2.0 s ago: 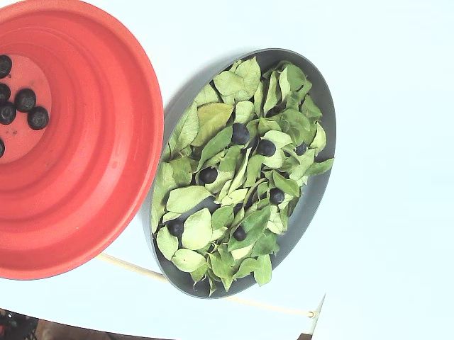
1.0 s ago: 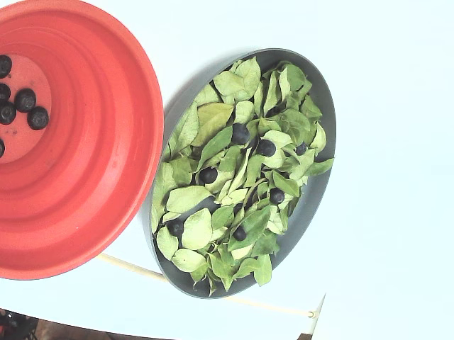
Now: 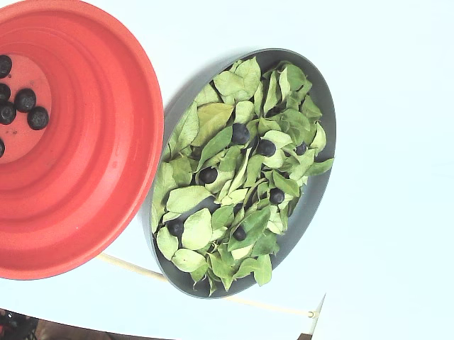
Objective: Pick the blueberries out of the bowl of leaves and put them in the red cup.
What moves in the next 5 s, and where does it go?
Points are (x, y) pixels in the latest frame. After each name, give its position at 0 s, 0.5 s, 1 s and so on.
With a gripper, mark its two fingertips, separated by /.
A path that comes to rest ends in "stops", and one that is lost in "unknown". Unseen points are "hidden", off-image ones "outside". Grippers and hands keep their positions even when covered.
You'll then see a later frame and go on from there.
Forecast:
gripper: outside outside outside outside outside outside (376, 327)/(378, 320) (330, 311)/(328, 304) (289, 298)/(283, 292) (262, 287)/(255, 280) (240, 277)/(232, 271)

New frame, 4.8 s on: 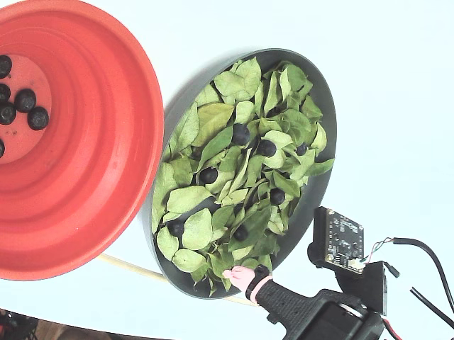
gripper: (249, 281)/(241, 274) (227, 272)/(219, 266) (205, 266)/(197, 260) (199, 253)/(191, 247) (194, 239)/(186, 233) (186, 237)/(178, 232) (183, 236)/(176, 231) (178, 240)/(174, 237) (180, 238)/(177, 235) (196, 232)/(192, 229) (212, 226)/(209, 223)

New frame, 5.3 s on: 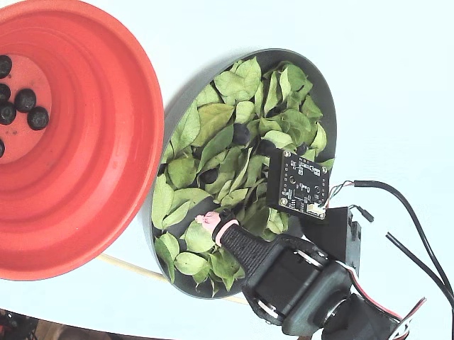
gripper: (223, 225)/(219, 223) (232, 219)/(228, 217) (229, 216)/(226, 215) (209, 203)/(204, 201) (175, 180)/(169, 179) (136, 163)/(129, 161) (138, 160)/(110, 150) (175, 162)/(154, 153) (223, 153)/(208, 143) (255, 164)/(242, 155) (273, 172)/(263, 165)

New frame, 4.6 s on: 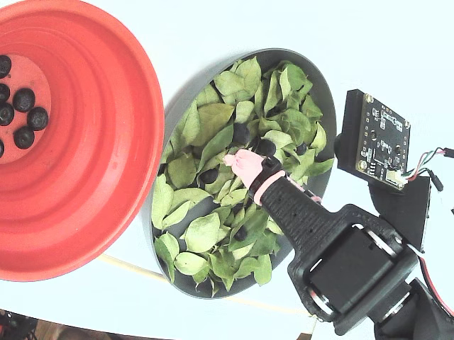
gripper: (260, 167)/(248, 158) (274, 171)/(263, 164) (272, 167)/(262, 160) (274, 160)/(264, 153) (264, 156)/(254, 149) (258, 149)/(249, 142) (253, 145)/(243, 136) (250, 141)/(240, 133) (246, 139)/(236, 131) (243, 138)/(236, 132) (247, 138)/(241, 133)

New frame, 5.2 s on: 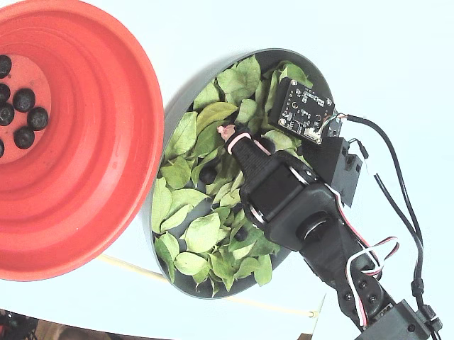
large dark blueberry: (238, 132) (255, 131) (266, 129) (268, 129) (263, 129) (257, 127) (242, 130) (201, 146) (126, 150) (66, 132) hidden
gripper: (246, 139)/(240, 135) (268, 135)/(263, 130) (273, 135)/(268, 131) (278, 134)/(272, 129) (273, 134)/(267, 130) (272, 128)/(266, 124) (242, 136)/(234, 132) (216, 142)/(207, 138) (153, 177)/(142, 175) (149, 177)/(120, 173) (210, 167)/(190, 161)

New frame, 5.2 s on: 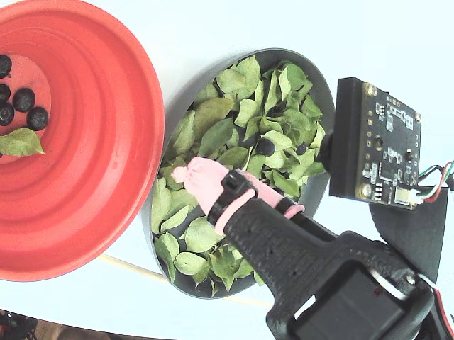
gripper: (225, 168)/(208, 162) (255, 175)/(243, 170) (276, 185)/(267, 179) (272, 184)/(263, 178) (257, 188)/(248, 182) (242, 193)/(233, 188) (232, 195)/(222, 191) (228, 186)/(218, 181) (225, 182)/(216, 177) (218, 180)/(208, 174) (216, 177)/(206, 172)

